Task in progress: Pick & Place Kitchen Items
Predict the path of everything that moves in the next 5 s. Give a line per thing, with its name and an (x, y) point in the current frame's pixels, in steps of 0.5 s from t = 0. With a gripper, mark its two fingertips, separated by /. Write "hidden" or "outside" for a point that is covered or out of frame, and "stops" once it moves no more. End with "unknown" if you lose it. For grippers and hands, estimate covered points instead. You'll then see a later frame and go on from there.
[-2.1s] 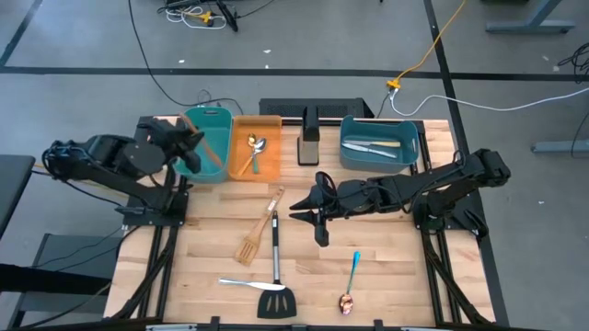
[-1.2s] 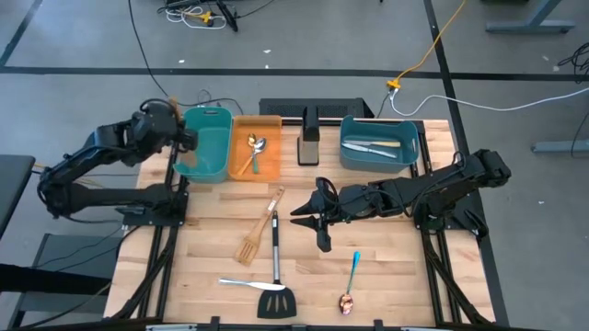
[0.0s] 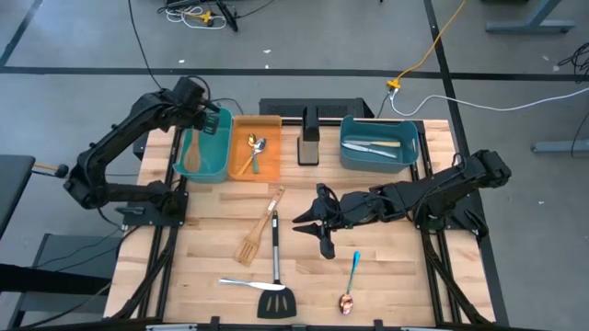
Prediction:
wooden fork spatula: (195, 140) (207, 140) stops
robot's left gripper: (197, 118)/(202, 120) (195, 117)/(205, 120) (204, 125)/(212, 128) (214, 148)/(220, 152) (223, 172)/(230, 177) (233, 196)/(238, 202) (246, 221)/(250, 228) (257, 227)/(261, 234) (256, 226)/(261, 232) stops

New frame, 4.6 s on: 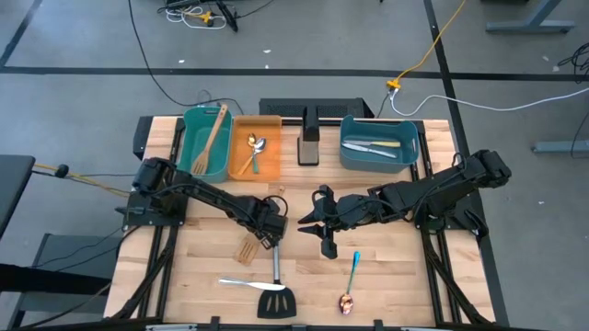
wooden slotted spatula: (259, 231) (259, 230) (259, 230) (259, 230) (257, 224) (253, 214) (245, 183) (232, 159) (211, 141) (196, 127) (193, 123)
robot's left gripper: (258, 222)/(263, 228) (257, 224)/(262, 230) (257, 224)/(262, 230) (257, 226)/(260, 230) (256, 217)/(259, 221) (260, 209)/(263, 213) (244, 184)/(248, 188) (229, 163)/(233, 167) (210, 143)/(214, 147) (192, 126)/(197, 129) (185, 123)/(191, 124)

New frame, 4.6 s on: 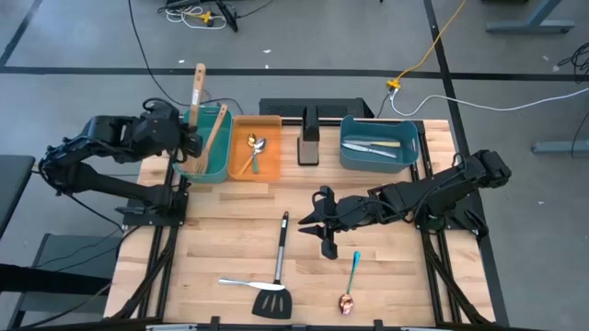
wooden slotted spatula: (193, 124) (193, 122) (193, 120) (193, 119) (196, 123) (198, 127) (204, 138) stops
robot's left gripper: (191, 125)/(196, 128) (185, 121)/(190, 123) (188, 119)/(194, 121) (193, 120)/(198, 121) (196, 125)/(201, 126) (198, 128)/(203, 129) (197, 129)/(206, 132) (213, 141)/(220, 144) (221, 160)/(225, 165) (229, 195)/(231, 203) (235, 221)/(234, 229)

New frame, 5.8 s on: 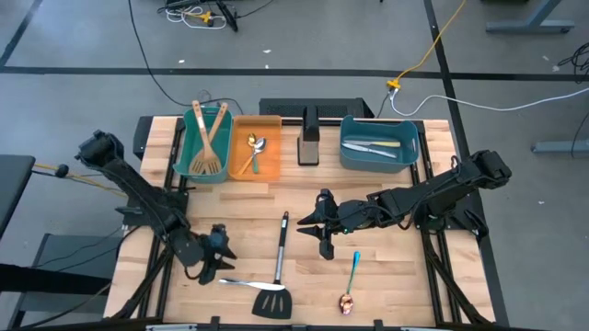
robot's left gripper: (236, 259)/(235, 269) (241, 277)/(239, 288) (245, 282)/(243, 292) (246, 279)/(245, 289) (249, 280)/(248, 290) (252, 279)/(251, 289) stops

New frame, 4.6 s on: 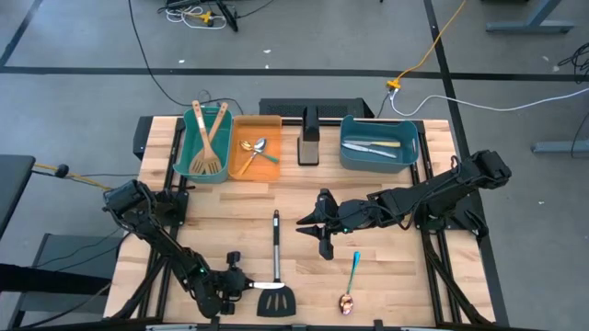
silver table knife: (253, 284) (254, 284) (255, 281) (256, 271) (257, 253) (256, 234) (259, 216) (262, 204) (265, 200) (268, 197) (270, 195)
robot's left gripper: (253, 284)/(253, 287) (254, 283)/(254, 286) (255, 281)/(255, 284) (257, 272)/(257, 276) (257, 253)/(257, 257) (255, 231)/(256, 235) (259, 214)/(261, 217) (262, 202)/(264, 205) (263, 199)/(265, 202) (265, 197)/(267, 200) (268, 194)/(270, 197)
robot's right gripper: (296, 230)/(297, 224) (296, 230)/(297, 224) (296, 230)/(297, 224) (296, 230)/(297, 224) (297, 230)/(297, 224) (294, 230)/(295, 223) (289, 220)/(290, 213) (280, 211)/(281, 204) (275, 205)/(277, 194) (275, 192)/(279, 183) (276, 186)/(278, 182)

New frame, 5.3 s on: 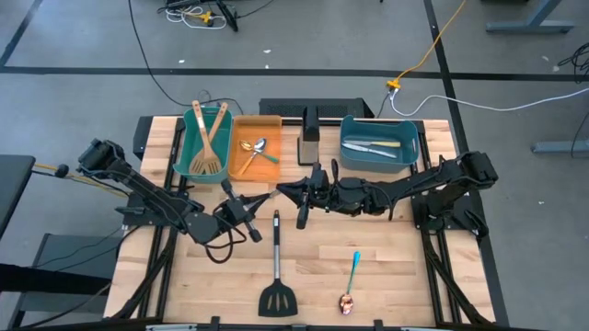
silver table knife: (271, 195) (273, 195) (285, 191) (317, 173) (354, 153) (373, 146) (382, 145) (385, 144) (386, 144) (380, 145) (374, 147)
robot's left gripper: (269, 195)/(269, 195) (268, 194)/(268, 194) (259, 198)/(259, 198) (268, 228)/(268, 229) (268, 241)/(268, 242) stops
robot's right gripper: (277, 185)/(277, 185) (277, 188)/(277, 188) (285, 184)/(285, 184) (315, 166)/(315, 166) (352, 144)/(352, 144) (379, 134)/(379, 134) (400, 129)/(400, 129) (409, 130)/(409, 130) (408, 130)/(408, 130) (405, 132)/(409, 131) (402, 136)/(404, 135)

